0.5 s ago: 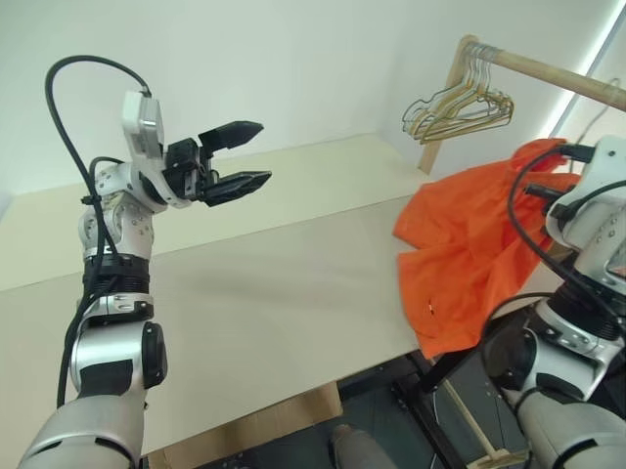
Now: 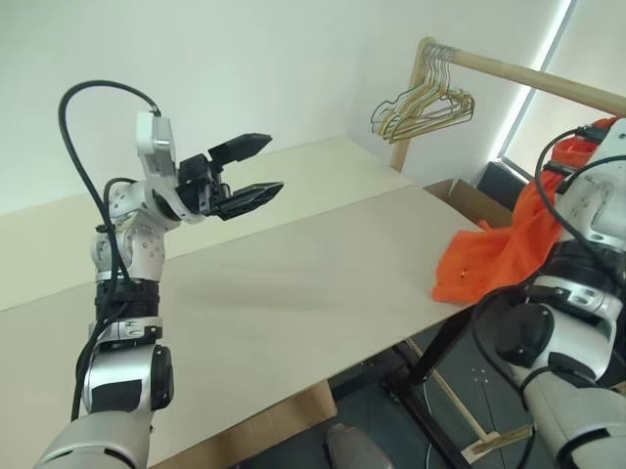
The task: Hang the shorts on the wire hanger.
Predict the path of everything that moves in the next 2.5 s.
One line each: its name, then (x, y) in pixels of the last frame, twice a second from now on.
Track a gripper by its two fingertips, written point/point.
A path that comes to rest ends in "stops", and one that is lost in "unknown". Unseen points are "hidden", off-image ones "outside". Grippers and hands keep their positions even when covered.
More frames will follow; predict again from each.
orange shorts: (528, 233) (521, 234) (521, 237) (526, 239) (536, 241) (547, 246)
wire hanger: (604, 164) (600, 170) (599, 176) (601, 180) (604, 188) (613, 199)
left gripper: (272, 138)/(284, 184) (270, 141)/(282, 188) (270, 143)/(282, 190) (268, 145)/(281, 191) (247, 154)/(262, 197) (215, 169)/(234, 208)
right gripper: (590, 163)/(598, 166) (590, 163)/(598, 167) (589, 167)/(598, 171) (586, 166)/(610, 170) (529, 140)/(568, 143) (468, 126)/(509, 129)

